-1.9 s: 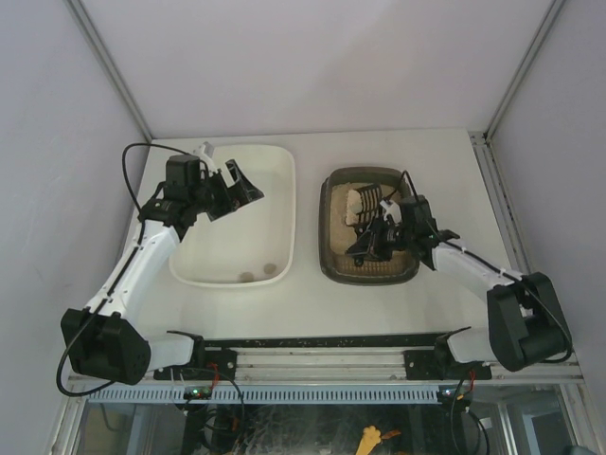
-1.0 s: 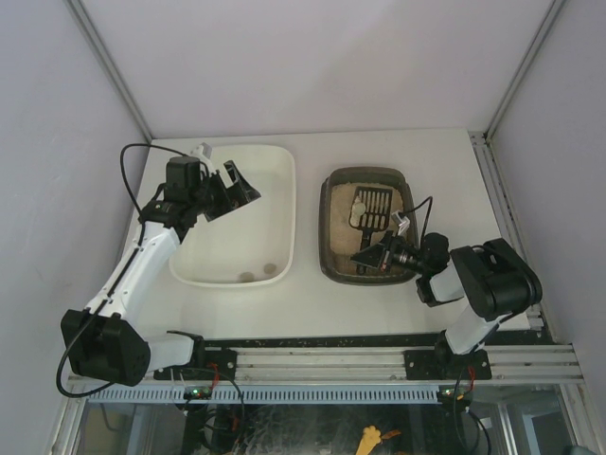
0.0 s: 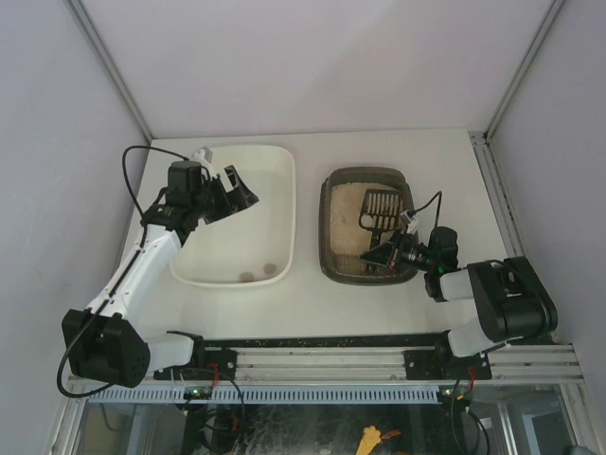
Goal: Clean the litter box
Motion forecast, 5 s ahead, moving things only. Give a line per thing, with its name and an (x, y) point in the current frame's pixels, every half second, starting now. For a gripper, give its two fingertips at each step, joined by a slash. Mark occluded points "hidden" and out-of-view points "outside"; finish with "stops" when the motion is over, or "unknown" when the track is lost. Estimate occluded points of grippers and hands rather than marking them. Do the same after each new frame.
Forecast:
black slotted litter scoop: (379, 220) (378, 220) (377, 221) (381, 212) (390, 209) (387, 210) (374, 202) (312, 191) (266, 204) (279, 210) (331, 210)
round grey-green clump: (366, 221) (365, 220) (365, 220) (368, 208) (377, 209) (374, 210) (361, 205) (303, 196) (266, 204) hidden hidden
robot's left gripper: (230, 209)/(256, 198) (229, 208)/(254, 201) (209, 214)/(239, 221) (191, 217)/(224, 225) (190, 222)/(223, 229) (189, 221)/(222, 229) (177, 221)/(212, 225) (153, 228)/(183, 219) (154, 230)/(184, 221) (159, 229)/(188, 221) (163, 220)/(195, 213)
robot's right gripper: (357, 257)/(358, 257) (359, 252)/(359, 254) (359, 253)/(359, 254) (353, 245)/(354, 245) (369, 251)/(370, 252) (372, 250)/(374, 250) (359, 253)/(360, 254) (296, 236)/(298, 236) (278, 242)/(280, 241) (288, 237)/(290, 235) (321, 225)/(324, 224)

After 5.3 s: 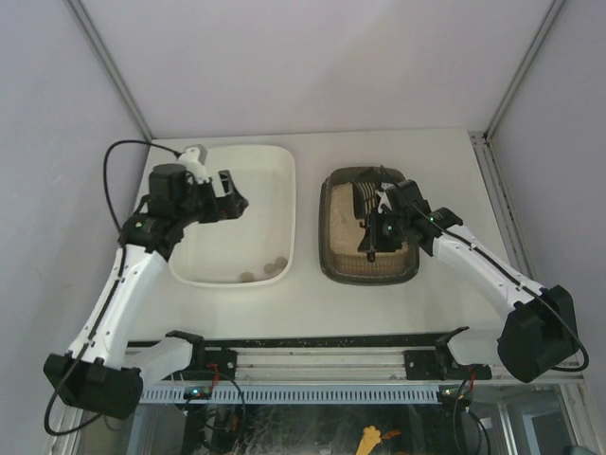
black slotted litter scoop: (367, 210) (376, 223) (365, 221) (358, 219) (349, 214) (355, 218) (368, 225) (381, 218) (378, 216) (380, 212) (371, 211)
round grey-green clump: hidden hidden hidden hidden hidden (346, 225) (356, 227) (369, 213) (366, 211) (369, 211) (358, 211)
robot's left gripper: (214, 205)/(246, 201) (287, 207)/(315, 201) (304, 206)/(328, 193) (277, 180)/(299, 164) (212, 180)/(231, 162) (193, 202)/(214, 185) (181, 216)/(206, 201) (161, 219)/(187, 202) (159, 218)/(186, 202) (162, 221)/(187, 204) (151, 227)/(179, 209)
robot's right gripper: (362, 249)/(364, 249) (363, 264)/(365, 266) (354, 255)/(356, 256) (351, 257)/(354, 258) (339, 250)/(342, 251) (343, 251)/(345, 252) (357, 258)/(359, 260) (361, 257)/(362, 257) (358, 252)/(359, 253) (356, 250)/(356, 251) (353, 243)/(353, 244)

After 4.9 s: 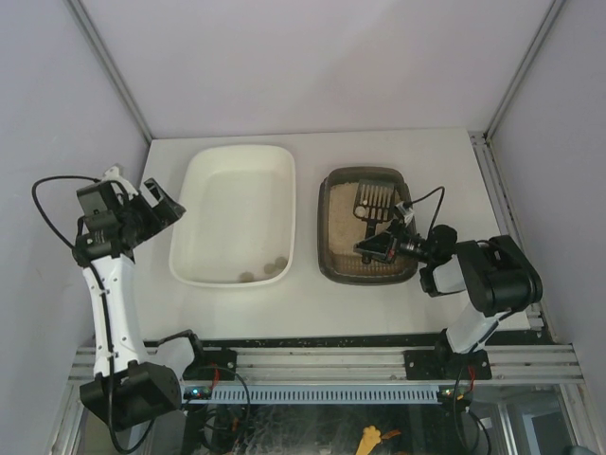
black slotted litter scoop: (372, 211) (360, 211) (359, 215) (373, 214) (358, 220) (360, 218) (330, 208) (276, 202) (264, 216) (344, 213) (376, 230)
round grey-green clump: (360, 211) (346, 211) (346, 214) (363, 212) (355, 215) (361, 215) (329, 205) (271, 207) hidden (285, 249) (285, 249)
robot's left gripper: (155, 226)/(182, 209) (136, 234)/(165, 214) (134, 233)/(164, 214) (136, 232)/(166, 214) (137, 232)/(166, 214) (138, 232)/(168, 214) (126, 218)/(160, 201) (129, 220)/(161, 205) (129, 223)/(161, 207) (173, 197)/(206, 189) (261, 203)/(285, 188)
robot's right gripper: (354, 245)/(354, 246) (345, 245)/(345, 246) (350, 243)/(350, 244) (347, 251)/(347, 252) (350, 251)/(350, 253) (344, 254)/(344, 255) (319, 250)/(320, 251) (279, 250)/(282, 249) (292, 249)/(295, 247) (340, 234)/(343, 233) (378, 260)/(382, 260)

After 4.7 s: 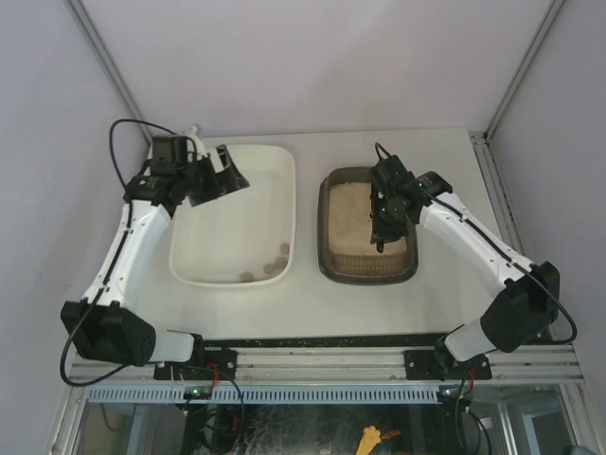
black slotted litter scoop: (377, 212) (378, 227) (384, 219) (379, 214) (370, 211) (362, 207) (368, 208) (373, 211) (375, 214) (373, 224) (368, 218)
robot's left gripper: (220, 194)/(248, 183) (249, 198)/(272, 184) (227, 217)/(251, 204) (224, 219)/(247, 206) (222, 224)/(246, 210) (222, 224)/(246, 211) (222, 224)/(246, 211) (222, 224)/(246, 211) (223, 226)/(247, 214) (208, 235)/(236, 225) (177, 253)/(210, 244)
robot's right gripper: (374, 243)/(377, 243) (385, 259)/(388, 259) (392, 248)/(395, 248) (383, 244)/(386, 244) (366, 240)/(369, 241) (350, 242)/(352, 243) (356, 243)/(358, 244) (360, 249)/(363, 250) (364, 249)/(366, 251) (356, 258)/(357, 259) (351, 249)/(351, 250)

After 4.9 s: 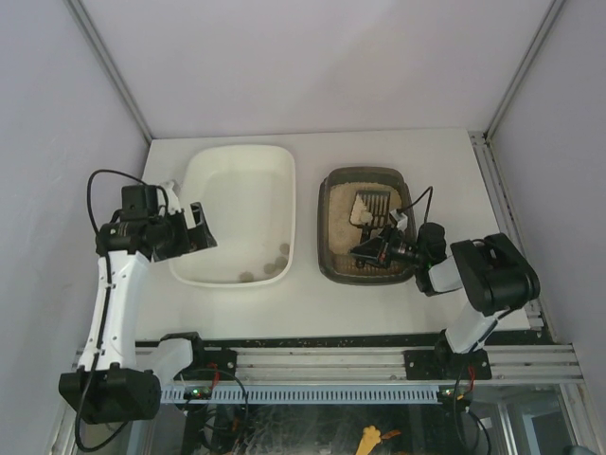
black slotted litter scoop: (368, 219) (367, 216) (365, 221) (367, 221) (377, 217) (369, 220) (381, 217) (384, 215) (365, 218) (335, 209) (306, 203)
round sandy clump: (365, 217) (362, 212) (355, 220) (361, 217) (367, 213) (361, 212) (370, 212) (380, 206) (357, 209) (326, 199) (299, 196)
small curved clump: hidden hidden (353, 224) (358, 225) (367, 219) (357, 220) (370, 218) (381, 213) (356, 218) (322, 210) (299, 208)
robot's left gripper: (182, 252)/(214, 243) (165, 257)/(200, 247) stops
robot's right gripper: (348, 251)/(348, 252) (354, 247)/(353, 248) (347, 253)/(347, 255) (349, 252)/(349, 253) (354, 248)/(354, 250) (352, 251)/(352, 253) (358, 246)/(358, 248) (361, 245)/(361, 247) (347, 252)/(347, 253) (323, 253)/(324, 253) (302, 251)/(304, 251)

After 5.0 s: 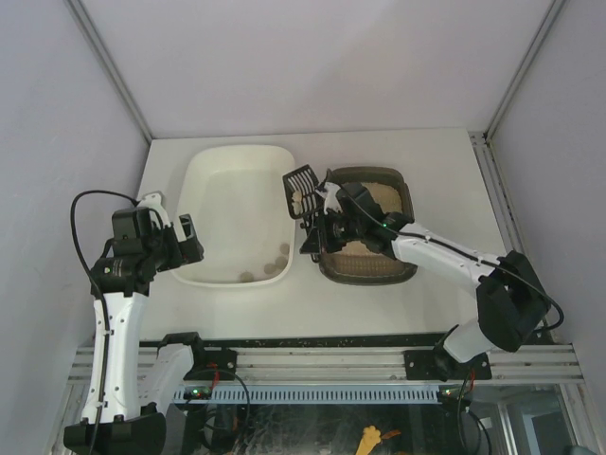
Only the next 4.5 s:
black slotted litter scoop: (304, 203) (276, 210) (275, 218) (318, 200) (379, 223) (371, 226) (359, 223) (351, 217) (362, 214) (370, 220)
round sandy clump: (297, 196) hidden (259, 274) stops
small curved clump: (297, 208) hidden (263, 249) stops
robot's left gripper: (165, 257)/(200, 248) (157, 257)/(193, 247) (158, 255)/(194, 246) (170, 240)/(205, 232) (254, 197)/(280, 186) (275, 196)/(297, 182) (241, 191)/(263, 178) (229, 199)/(252, 187) (228, 201)/(251, 190) (215, 215)/(243, 207)
robot's right gripper: (302, 251)/(304, 251) (292, 255)/(295, 253) (300, 258)/(302, 256) (328, 244)/(331, 243) (372, 261)/(374, 262) (362, 260)/(365, 262) (354, 258)/(356, 259) (341, 252)/(343, 253) (352, 250)/(355, 251) (358, 266)/(359, 267)

